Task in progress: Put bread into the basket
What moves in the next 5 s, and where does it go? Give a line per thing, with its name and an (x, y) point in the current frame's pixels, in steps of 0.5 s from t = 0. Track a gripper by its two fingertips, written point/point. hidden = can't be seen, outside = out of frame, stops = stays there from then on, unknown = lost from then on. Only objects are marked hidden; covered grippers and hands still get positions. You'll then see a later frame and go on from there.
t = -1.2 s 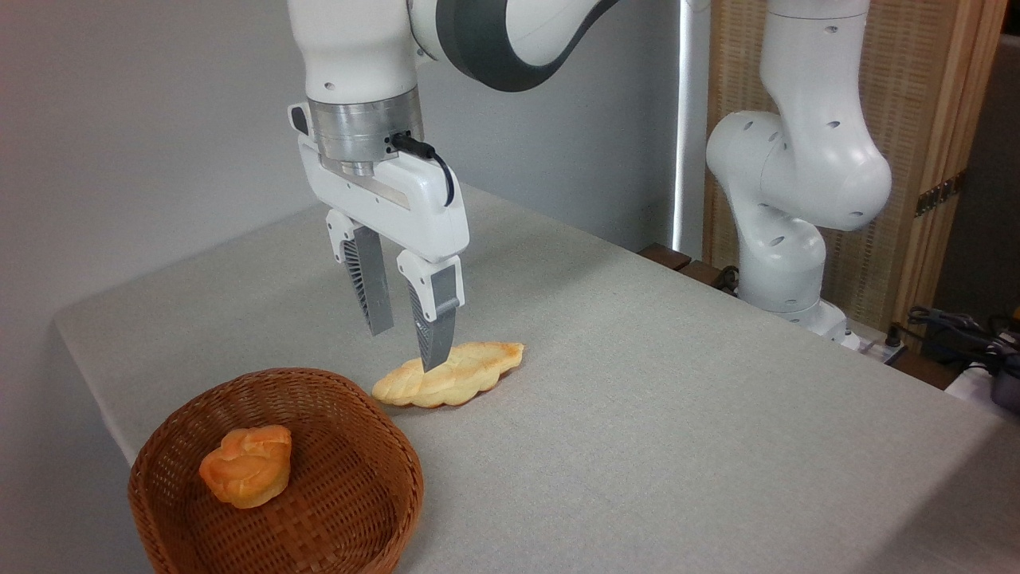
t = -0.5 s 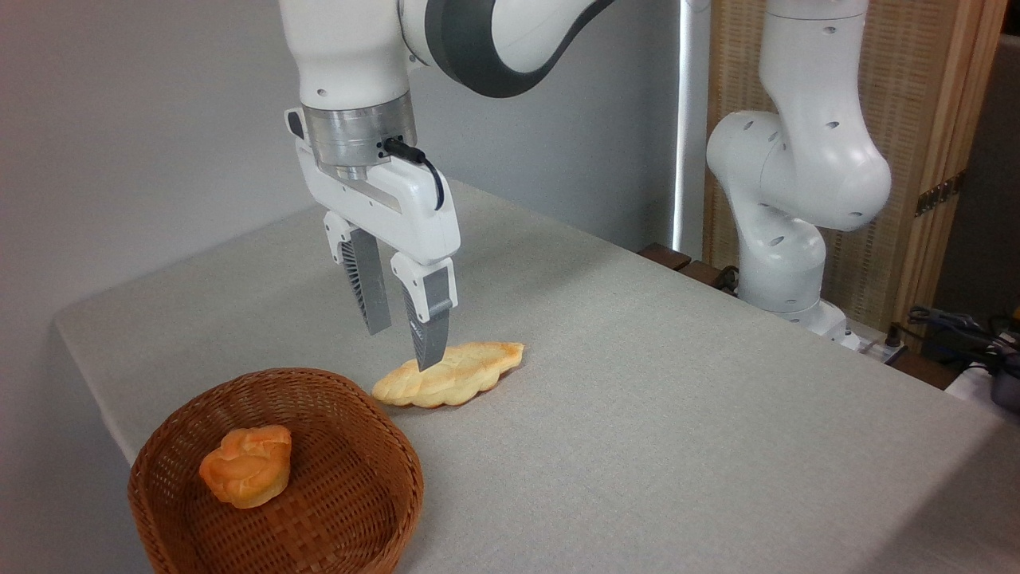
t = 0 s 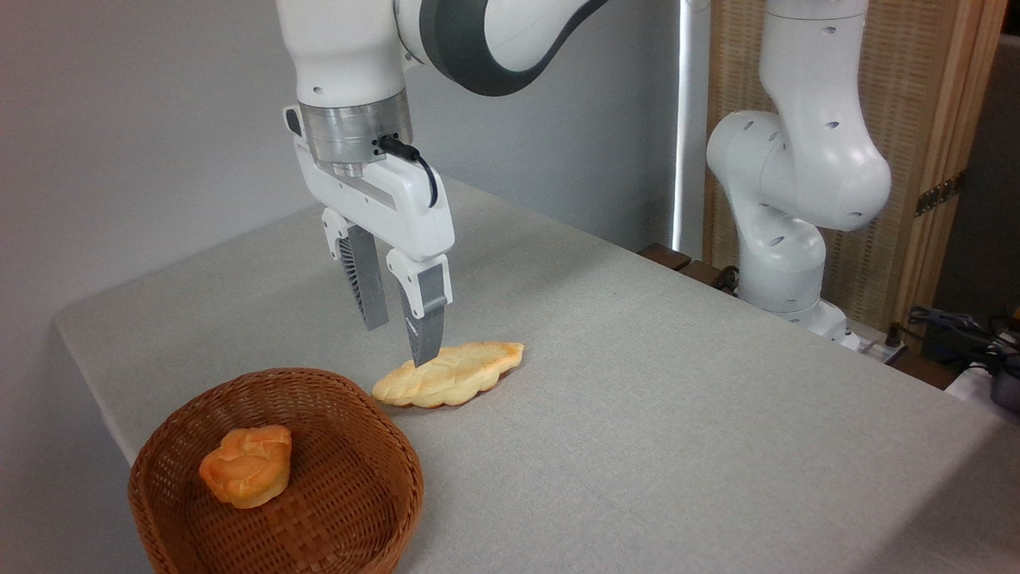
long braided bread: (448, 375) (448, 375) (448, 375) (448, 375) (449, 375) (449, 376) (435, 361) (416, 342) (397, 323) (334, 355) (259, 399)
robot gripper: (376, 327)/(424, 364) (403, 332)/(444, 369) (429, 337)/(463, 375) (439, 347)/(467, 383) (435, 356)/(461, 390) (435, 361)/(459, 394) (421, 346)/(445, 377) (404, 326)/(427, 354) (386, 305)/(410, 331) (323, 333)/(353, 365) (249, 372)/(286, 413)

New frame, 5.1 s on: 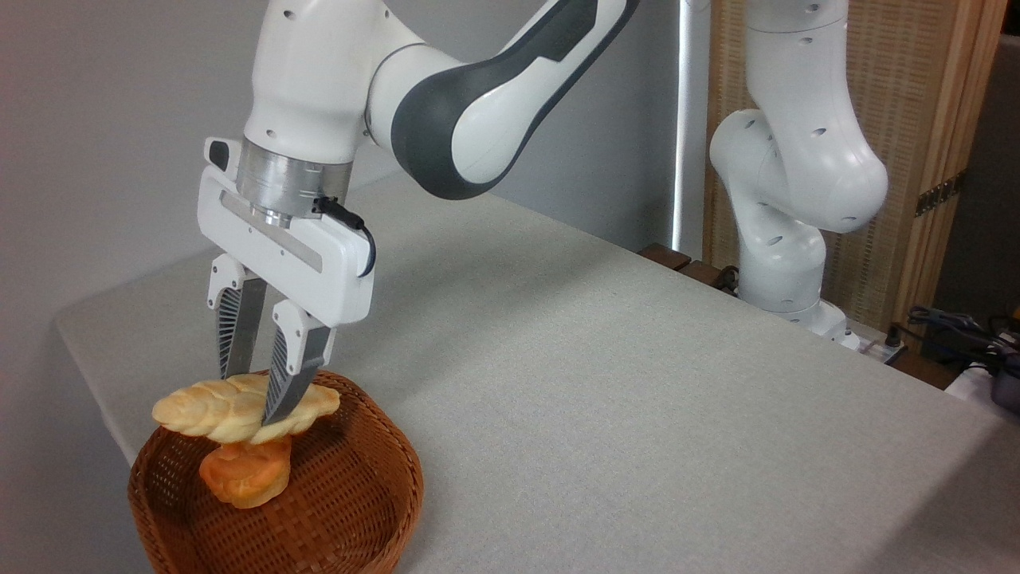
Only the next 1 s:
long braided bread: (244, 408) (296, 534) (296, 534)
robot gripper: (234, 379)/(273, 423) (206, 373)/(260, 426) (288, 340)/(347, 379)

